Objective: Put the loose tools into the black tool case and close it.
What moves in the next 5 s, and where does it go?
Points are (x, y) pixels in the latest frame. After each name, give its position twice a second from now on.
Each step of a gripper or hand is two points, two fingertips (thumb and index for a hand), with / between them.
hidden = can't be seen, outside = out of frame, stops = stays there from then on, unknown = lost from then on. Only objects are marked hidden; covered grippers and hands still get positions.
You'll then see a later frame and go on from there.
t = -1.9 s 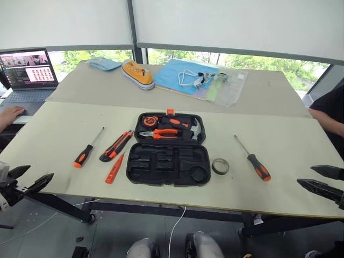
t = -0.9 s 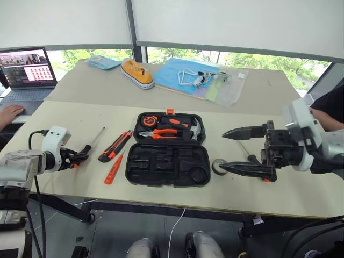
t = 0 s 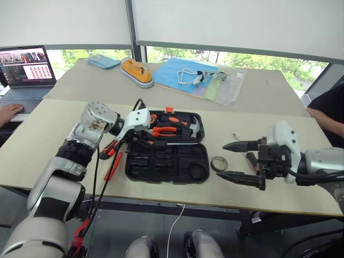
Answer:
black and orange screwdriver: (164, 144) (160, 147) (158, 144) (158, 144) (156, 145) (155, 145) (148, 144) (154, 144) (152, 145) stops
black and orange screwdriver: (253, 161) (258, 162) (257, 161) (257, 162) (256, 161) (255, 160) (241, 139) (189, 149) (178, 151) (178, 152) (177, 153)
left gripper: (154, 141)/(153, 148) (152, 144)/(150, 150) (162, 140)/(160, 145) (163, 141)/(161, 145) (162, 140)/(160, 150) (161, 140)/(160, 157) (147, 145)/(145, 168) (134, 142)/(136, 165) (132, 141)/(135, 163) (133, 138)/(136, 160) (133, 137)/(137, 160)
right gripper: (222, 147)/(216, 173) (224, 146)/(216, 171) (223, 147)/(215, 172) (221, 147)/(213, 172) (234, 153)/(226, 172) (250, 160)/(243, 171) (253, 147)/(245, 151) (203, 147)/(200, 156) (191, 145)/(190, 156) (183, 141)/(182, 154) (173, 148)/(173, 154)
human hand on the left: (14, 105)/(23, 105) (19, 100)/(27, 101) (19, 100)/(28, 101) (19, 100)/(28, 100) (18, 102)/(27, 102) (16, 104)/(25, 105) (9, 110)/(17, 111) (15, 105)/(24, 105) (13, 106)/(21, 106) stops

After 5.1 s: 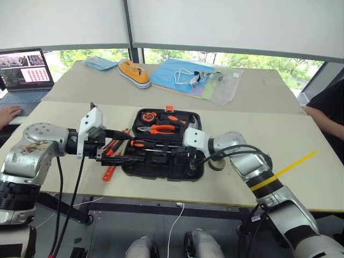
orange voltage tester pen: (112, 167) (111, 167) (117, 164) (113, 166) (116, 164) (108, 151) (123, 147) (137, 150) (151, 153) stops
left gripper: (133, 138)/(138, 160) (101, 148)/(113, 164) (70, 166)/(89, 175) (110, 166)/(119, 167) (112, 166)/(118, 168) (101, 151)/(107, 156) (117, 143)/(120, 151) (131, 142)/(131, 153) (145, 141)/(143, 154) (152, 141)/(150, 148) (155, 150)/(154, 153)
right gripper: (171, 150)/(171, 154) (176, 135)/(173, 143) (192, 141)/(187, 165) (195, 142)/(187, 166) (195, 141)/(187, 165) (198, 150)/(191, 175) (199, 153)/(192, 178) (200, 155)/(193, 180) (202, 157)/(193, 182) (201, 155)/(192, 181) (200, 153)/(191, 177)
human hand on the left: (11, 107)/(20, 107) (10, 106)/(19, 106) (20, 103)/(29, 102) (5, 96)/(13, 96) (12, 94)/(22, 94) (3, 98)/(7, 98) outside outside outside outside outside

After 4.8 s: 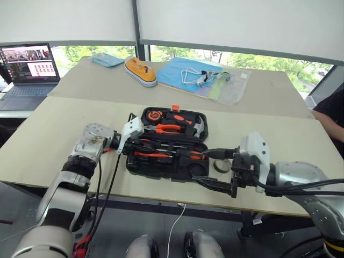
orange and black utility knife: (114, 141) (115, 141) (114, 142) (113, 142) (112, 141) (140, 153) (158, 168) stops
left gripper: (155, 148)/(154, 152) (155, 152)/(153, 155) (138, 148)/(139, 153) (121, 145)/(125, 151) (107, 141)/(113, 148) (132, 150)/(133, 161) (149, 160)/(147, 175) (154, 157)/(151, 169) (155, 160)/(152, 166) (158, 148)/(158, 158) (163, 141)/(163, 161)
right gripper: (200, 153)/(191, 178) (200, 153)/(191, 177) (196, 152)/(188, 177) (191, 151)/(184, 176) (188, 151)/(181, 176) (193, 154)/(186, 180) (198, 156)/(189, 182) (198, 156)/(189, 182) (198, 156)/(188, 181) (217, 160)/(205, 182) (224, 163)/(213, 178)

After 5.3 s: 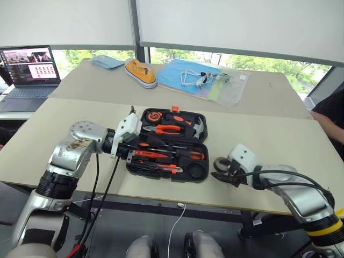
black and orange screwdriver: (155, 145) (155, 145) (155, 145) (155, 145) (157, 147) (162, 151) (164, 156) (161, 157) (163, 157) (164, 155) (166, 144)
black and orange screwdriver: (181, 154) (181, 154) (181, 155) (181, 155) (183, 156) (189, 160) (190, 164) (186, 166) (188, 166) (187, 163) (189, 152)
orange voltage tester pen: (152, 154) (152, 154) (152, 154) (152, 155) (153, 156) (157, 159) (158, 164) (156, 168) (157, 168) (158, 165) (161, 154)
orange and black utility knife: (158, 169) (159, 169) (158, 169) (158, 169) (159, 169) (164, 171) (166, 176) (163, 184) (164, 184) (164, 180) (168, 167)
roll of black tape: (221, 165) (212, 166) (196, 169) (196, 172) (199, 173) (207, 175) (210, 179) (204, 186) (206, 187) (205, 183) (206, 169)
black tool case: (169, 146) (170, 146) (170, 146) (170, 147) (171, 148) (176, 152) (178, 156) (174, 158) (176, 158) (176, 154) (179, 137)
left gripper: (166, 144)/(164, 170) (164, 145)/(162, 170) (161, 145)/(159, 170) (143, 144)/(142, 159) (121, 148)/(122, 152) (131, 158)/(131, 161) (135, 167)/(134, 171) (136, 152)/(136, 157) (148, 130)/(148, 134) (144, 127)/(144, 130) (145, 114)/(146, 117)
right gripper: (218, 162)/(210, 173) (208, 167)/(205, 171) (191, 170)/(188, 177) (200, 164)/(200, 172) (217, 160)/(217, 163) (220, 170)/(219, 174) (225, 177)/(224, 182) (222, 158)/(221, 162) (208, 135)/(208, 138) (212, 131)/(212, 134) (217, 118)/(218, 121)

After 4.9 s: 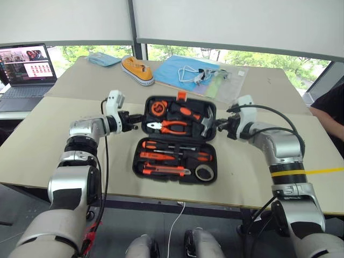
orange voltage tester pen: (159, 156) (162, 150) (159, 152) hidden hidden hidden hidden hidden hidden hidden hidden
orange and black utility knife: (166, 170) (168, 163) (162, 166) hidden hidden hidden hidden hidden hidden hidden hidden
roll of black tape: (204, 173) (206, 165) (200, 170) hidden hidden hidden hidden hidden hidden hidden hidden
black tool case: (177, 141) (180, 136) (178, 150) (181, 155) (185, 156) (194, 156) stops
left gripper: (145, 116)/(145, 119) (141, 114)/(144, 119) (123, 122)/(131, 130) (124, 123)/(131, 130) (157, 129)/(157, 132) (159, 146)/(158, 149) (178, 154)/(176, 156) (182, 153)/(180, 155) (184, 152)/(182, 155) (186, 152)/(184, 154) (187, 150)/(186, 153)
right gripper: (216, 121)/(216, 125) (222, 122)/(219, 125) (221, 157)/(217, 162) (214, 185)/(212, 190) (208, 181)/(207, 183) (226, 165)/(225, 168) (212, 177)/(212, 180) (206, 175)/(205, 177) (209, 172)/(209, 175) (212, 169)/(212, 172) (211, 174)/(211, 176)

